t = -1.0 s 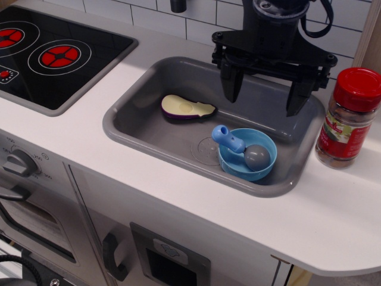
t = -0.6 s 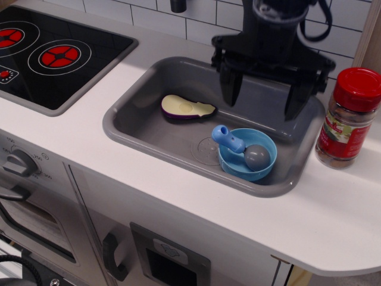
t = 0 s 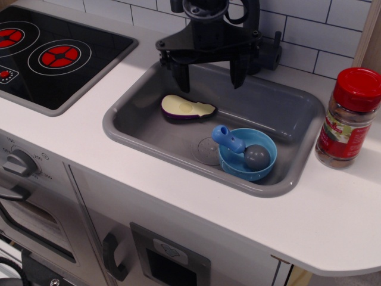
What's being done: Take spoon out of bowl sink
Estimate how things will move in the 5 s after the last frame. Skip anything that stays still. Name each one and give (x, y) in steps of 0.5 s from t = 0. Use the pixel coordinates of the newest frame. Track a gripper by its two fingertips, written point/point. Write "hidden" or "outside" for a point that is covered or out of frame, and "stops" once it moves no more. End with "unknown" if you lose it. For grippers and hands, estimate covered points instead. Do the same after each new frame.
blue-handled gray spoon: (242, 148) (242, 148) (242, 148) (242, 148) (242, 148) (247, 148) (259, 135) (218, 113) (187, 110) (182, 140) (189, 148)
light blue bowl: (248, 154) (248, 154) (248, 154) (248, 154) (248, 154) (251, 155) (257, 157) stops
black robot gripper: (186, 92)/(236, 89) (210, 136)/(250, 117) (213, 146)/(233, 117) (219, 148)/(238, 121) (217, 153)/(235, 130) (225, 148)/(235, 132) (234, 134)/(243, 121) (193, 112)/(202, 99) (163, 108)/(172, 95) (158, 136)/(168, 124) (164, 145)/(174, 132)

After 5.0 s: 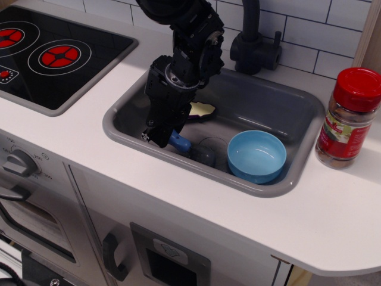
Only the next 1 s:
black robot gripper: (164, 145)/(174, 132) (155, 146)/(177, 126) (151, 121)/(177, 98)

